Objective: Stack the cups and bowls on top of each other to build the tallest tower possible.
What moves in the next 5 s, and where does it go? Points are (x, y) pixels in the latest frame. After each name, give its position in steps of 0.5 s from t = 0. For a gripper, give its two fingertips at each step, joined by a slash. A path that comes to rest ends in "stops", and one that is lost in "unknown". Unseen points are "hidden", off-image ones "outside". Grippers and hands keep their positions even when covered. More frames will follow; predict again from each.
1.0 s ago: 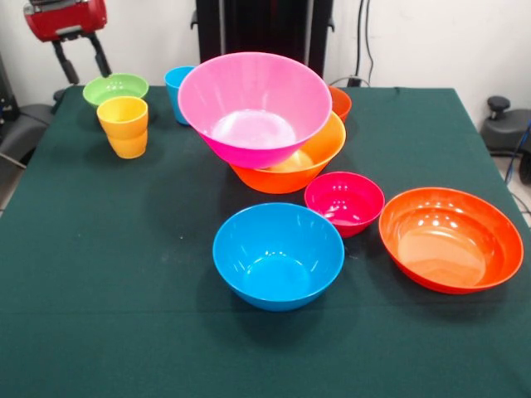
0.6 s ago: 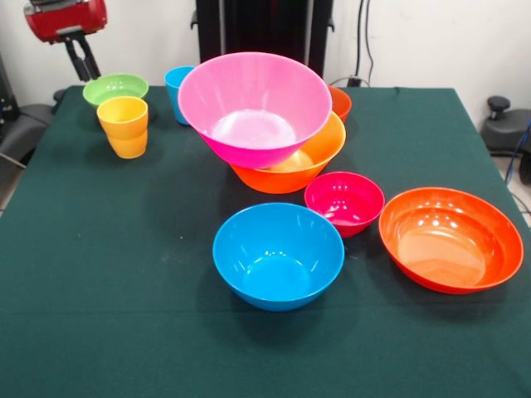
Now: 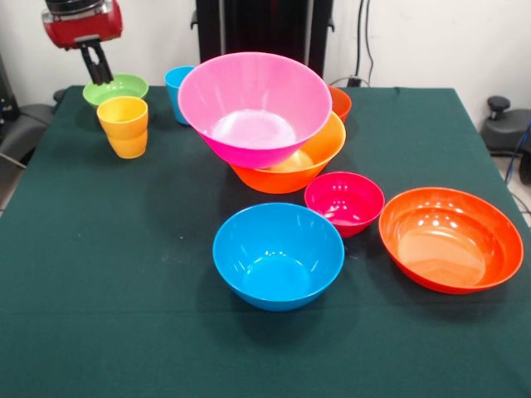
yellow cup: (124, 127) (124, 127) (124, 127) (124, 127) (124, 127) (123, 127) (116, 123) (100, 93) (81, 66) (72, 23) (79, 13)
gripper: (110, 86)/(110, 86) (120, 87)/(96, 91) (114, 89)/(89, 93) (115, 114)/(90, 118) (125, 139)/(100, 142) (119, 145)/(108, 147) (113, 146)/(113, 146) (97, 111)/(97, 111) (70, 83)/(70, 83) (59, 39)/(59, 39) (62, 27)/(62, 27)

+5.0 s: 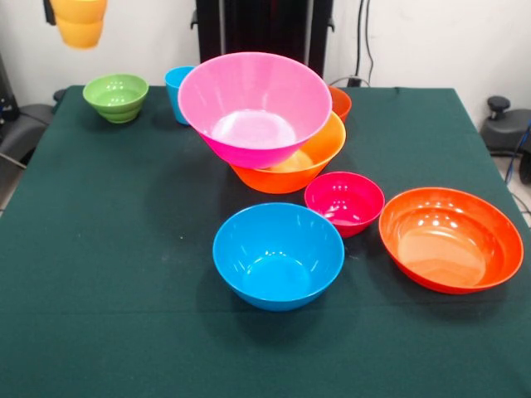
yellow cup: (79, 13) (105, 9) (139, 2) (174, 2) (196, 7) (191, 13) (206, 3) (231, 3) (187, 41) (187, 60) (199, 54)
large pink bowl: (255, 109) (255, 109) (255, 109) (255, 109) (255, 109) (255, 109) (255, 109) (255, 109) (257, 110) (272, 109) (301, 106)
gripper: (63, 27)/(63, 27) (91, 17)/(91, 17) (122, 1)/(122, 1) outside (179, 14)/(179, 14) (171, 19)/(171, 19) (182, 3)/(182, 3) (212, 3)/(212, 3) (166, 57)/(166, 57) (177, 74)/(177, 74) (171, 62)/(171, 62)

